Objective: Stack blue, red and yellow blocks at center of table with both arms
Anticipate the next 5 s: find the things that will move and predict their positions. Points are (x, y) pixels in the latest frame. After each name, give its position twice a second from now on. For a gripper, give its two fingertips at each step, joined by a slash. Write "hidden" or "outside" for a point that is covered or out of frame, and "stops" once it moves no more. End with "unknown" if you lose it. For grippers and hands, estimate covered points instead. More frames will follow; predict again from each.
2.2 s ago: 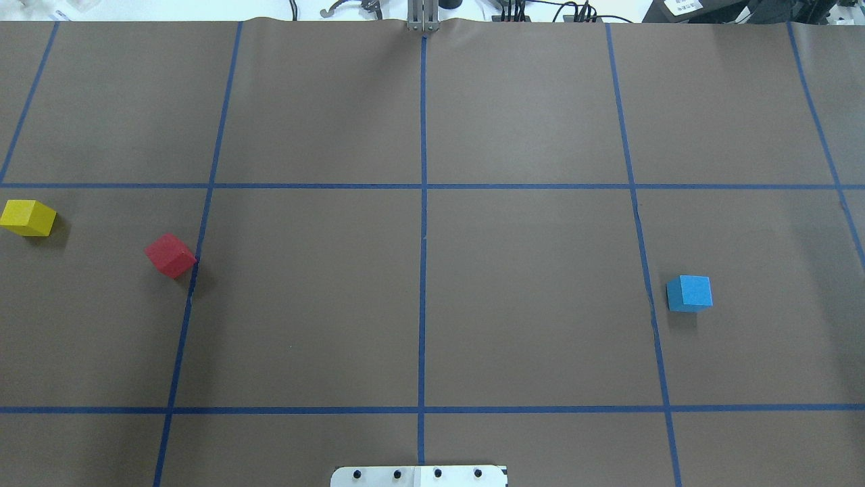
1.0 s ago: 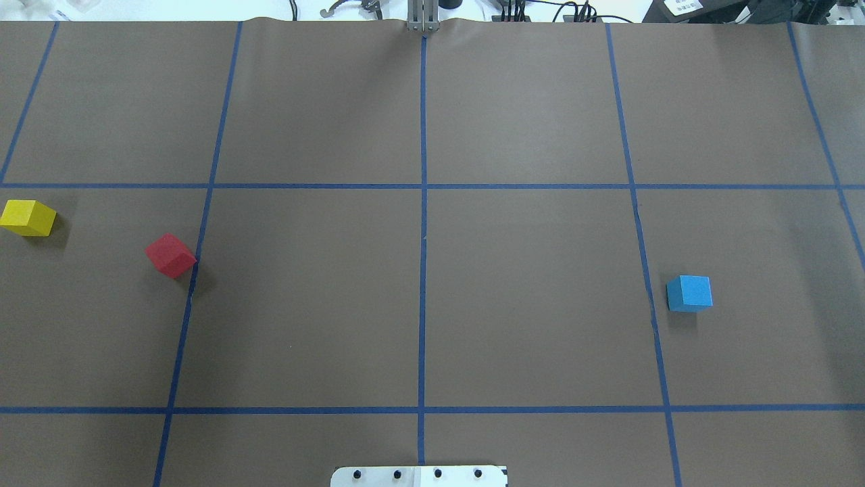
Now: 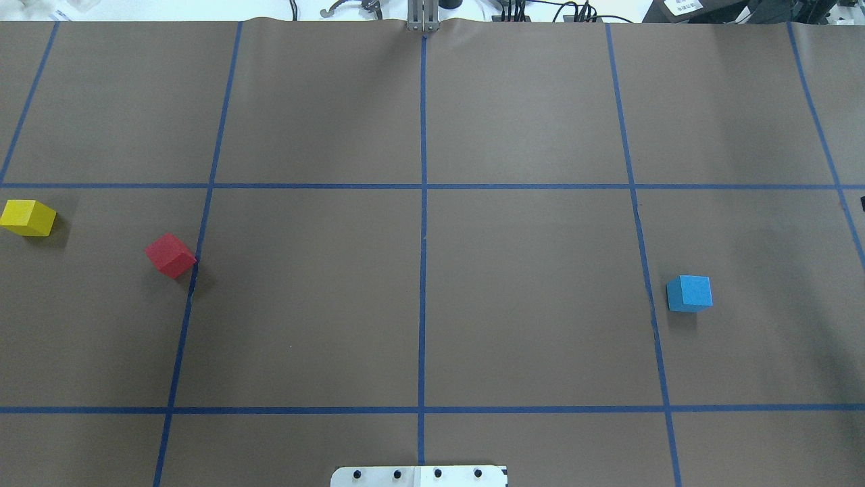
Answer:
blue block: (689, 294) (689, 294) (689, 294) (688, 294) (664, 277) (603, 253) (480, 231) (452, 242) (432, 254) (420, 261) (420, 261)
robot's right gripper: (850, 205)/outside (723, 255)/(776, 258) (670, 292)/(722, 293) (660, 295)/(707, 292) (664, 290)/(691, 288) (581, 247)/(608, 246) (460, 230)/(489, 231) (403, 253)/(431, 253) (398, 262)/(429, 262) (391, 232)/(442, 232) (468, 132)/(522, 131)

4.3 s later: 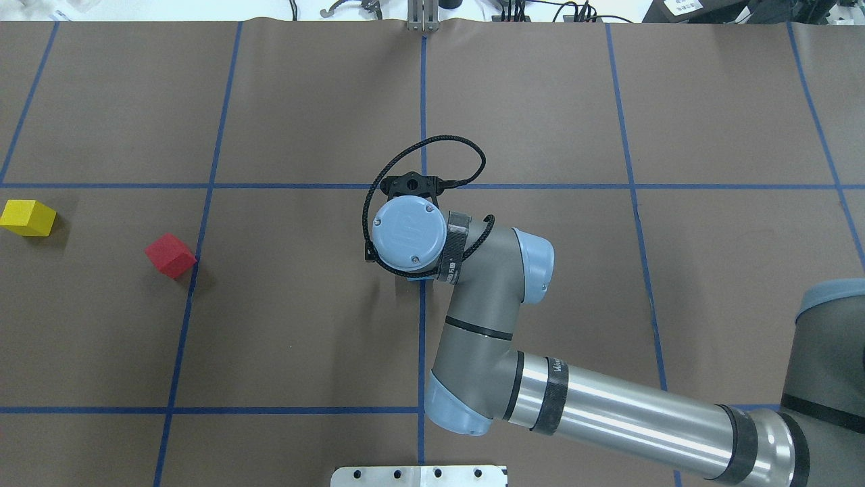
red block: (170, 256) (170, 256) (170, 256) (170, 256) (170, 256) (170, 256) (171, 256) (175, 254) (204, 248) (290, 233) (379, 233)
robot's left gripper: outside outside outside outside/(38, 217) (87, 218)/(118, 253) (134, 224)/(165, 257) (151, 233)/(182, 264) (164, 244)/(187, 267) (183, 241)/(203, 258) (266, 216)/(294, 226) (375, 230)/(406, 232)
robot's right gripper: (388, 256)/(433, 256) (419, 176)/(472, 176) (551, 99)/(605, 93) (754, 86)/(802, 69) outside outside outside outside outside outside outside

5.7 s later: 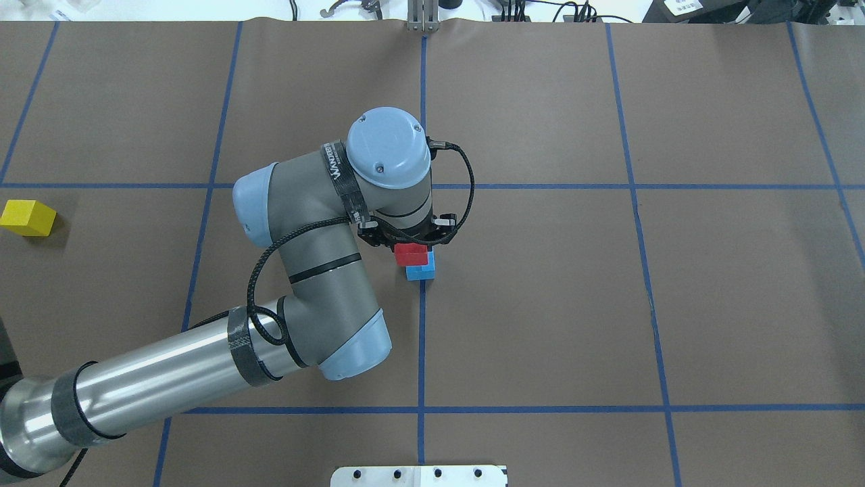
robot's left gripper: (398, 246)/(428, 246) (402, 249)/(433, 249) (402, 249)/(432, 249) (402, 251)/(432, 252) (404, 251)/(434, 252) (405, 251)/(434, 251) (405, 252)/(436, 251) (405, 253)/(443, 253) (371, 219)/(425, 224) (231, 194)/(282, 214) (55, 184)/(104, 207)

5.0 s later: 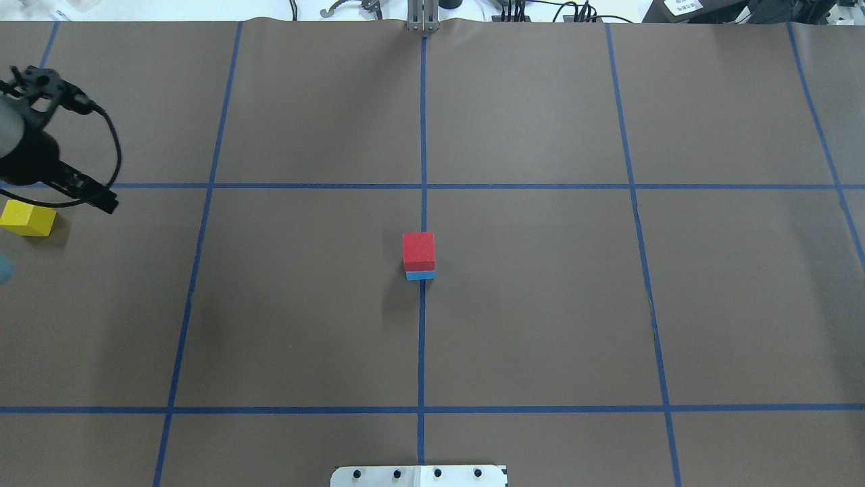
yellow block: (28, 218) (28, 218) (28, 218) (28, 218) (27, 217) (38, 199) (85, 174) (230, 174) (358, 211) (401, 229) (413, 238)
robot's left gripper: (66, 184)/(115, 208) outside/(41, 208) outside/(38, 216) outside/(38, 219) outside/(39, 220) (17, 203)/(45, 209) (52, 156)/(85, 161) (205, 161)/(241, 161) (353, 211)/(388, 206) (395, 241)/(429, 236) (402, 243)/(436, 239)

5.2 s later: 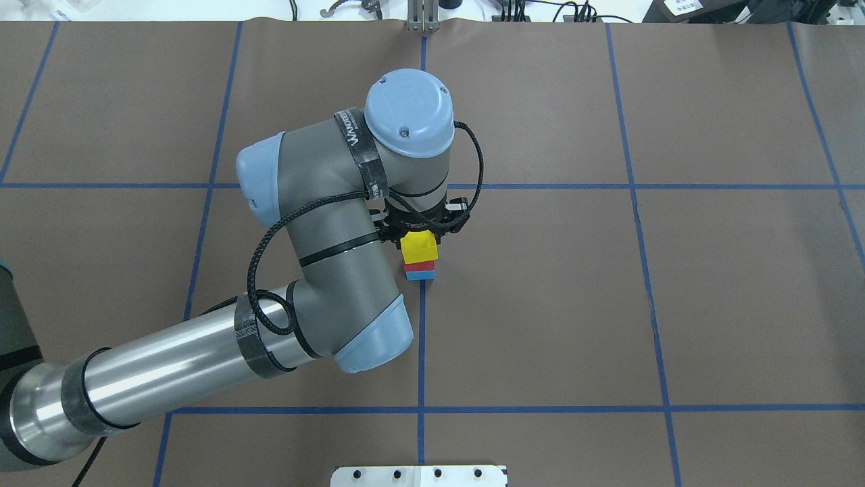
robot's left gripper: (401, 243)/(435, 239) (399, 241)/(433, 238) (400, 240)/(433, 238) (401, 241)/(435, 239) (399, 242)/(433, 240) (392, 242)/(449, 239) (335, 216)/(399, 216) (99, 144)/(165, 162) outside outside outside

